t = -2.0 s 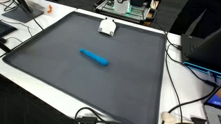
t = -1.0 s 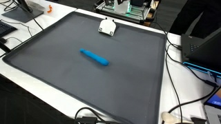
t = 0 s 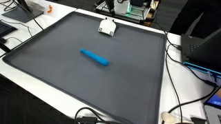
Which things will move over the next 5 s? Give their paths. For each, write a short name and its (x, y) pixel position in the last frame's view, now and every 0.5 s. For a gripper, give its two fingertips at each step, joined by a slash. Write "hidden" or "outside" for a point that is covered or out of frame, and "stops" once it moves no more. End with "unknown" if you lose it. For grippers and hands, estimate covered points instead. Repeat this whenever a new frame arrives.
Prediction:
white dough scraper: (107, 27) (107, 27) (107, 27) (107, 27) (107, 27) (107, 27) (107, 27) (107, 27) (106, 27) (105, 25) (106, 19)
gripper: (112, 13)/(114, 16) (112, 14)/(113, 18) (112, 16)/(111, 21) (110, 19)/(108, 25) (110, 21)/(108, 26) (111, 22)/(109, 27) (110, 22)/(107, 27) (110, 25)/(108, 28) (108, 27)/(108, 27) (107, 25)/(107, 26) (108, 20)/(108, 20)

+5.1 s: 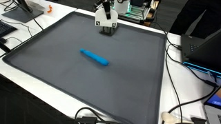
white dough scraper: (106, 18) (111, 21) (112, 33) (110, 37) (108, 42) (105, 46) (102, 52) (100, 57) (100, 58) (99, 60) (99, 61)
gripper: (109, 19)/(109, 19) (114, 20)/(114, 21) (113, 31)/(114, 31) (109, 35)/(110, 36) (109, 36)/(110, 37) (107, 43)/(108, 43) (104, 48)/(105, 48) (102, 53)/(103, 53) (101, 56)/(102, 56) stops

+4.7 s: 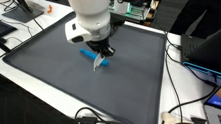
white dough scraper: (99, 61) (100, 62) (100, 62) (100, 62) (100, 61) (100, 59) (100, 57) (98, 54) (94, 51) (92, 52) (92, 53)
gripper: (101, 56)/(102, 56) (102, 56)/(102, 57) (102, 57)/(102, 57) (102, 56)/(102, 57) (102, 56)/(102, 56) (102, 53)/(102, 54) (103, 51)/(103, 52) (100, 49)/(101, 50) (97, 46)/(97, 47) (94, 48)/(95, 48) (94, 48)/(95, 49)

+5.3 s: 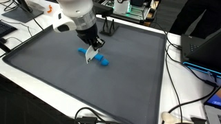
white dough scraper: (92, 53) (92, 54) (93, 55) (94, 56) (94, 55) (96, 53) (96, 53) (95, 54) (92, 54) (90, 49) (88, 45)
gripper: (94, 49)/(95, 49) (94, 50)/(95, 51) (95, 51)/(96, 51) (96, 51)/(96, 52) (96, 51)/(97, 51) (98, 48)/(99, 48) (98, 48)/(99, 48) (97, 49)/(98, 49) (96, 50)/(96, 51) (93, 44)/(94, 45) (90, 41)/(90, 41)

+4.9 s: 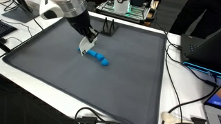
white dough scraper: (88, 44) (88, 46) (88, 49) (88, 51) (88, 52) (89, 53) (89, 52) (91, 49) (89, 46) (86, 43) (83, 44)
gripper: (90, 41)/(91, 41) (90, 42)/(90, 43) (90, 45)/(91, 46) (90, 48)/(90, 48) (90, 48)/(91, 49) (91, 49)/(92, 49) (91, 48)/(92, 49) (93, 44)/(94, 44) (92, 43)/(93, 43) (88, 39)/(88, 40) (84, 41)/(85, 41)

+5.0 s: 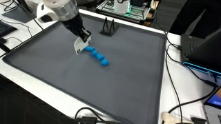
white dough scraper: (83, 44) (83, 46) (84, 47) (85, 47) (86, 48) (86, 47) (87, 46) (88, 44) (88, 41) (89, 35) (96, 29)
gripper: (84, 41)/(85, 41) (85, 43)/(86, 43) (86, 44)/(86, 44) (87, 44)/(87, 44) (87, 44)/(87, 44) (87, 44)/(88, 44) (89, 42)/(89, 42) (89, 40)/(90, 40) (89, 38)/(90, 39) (90, 33)/(91, 33) (99, 28)/(99, 28)

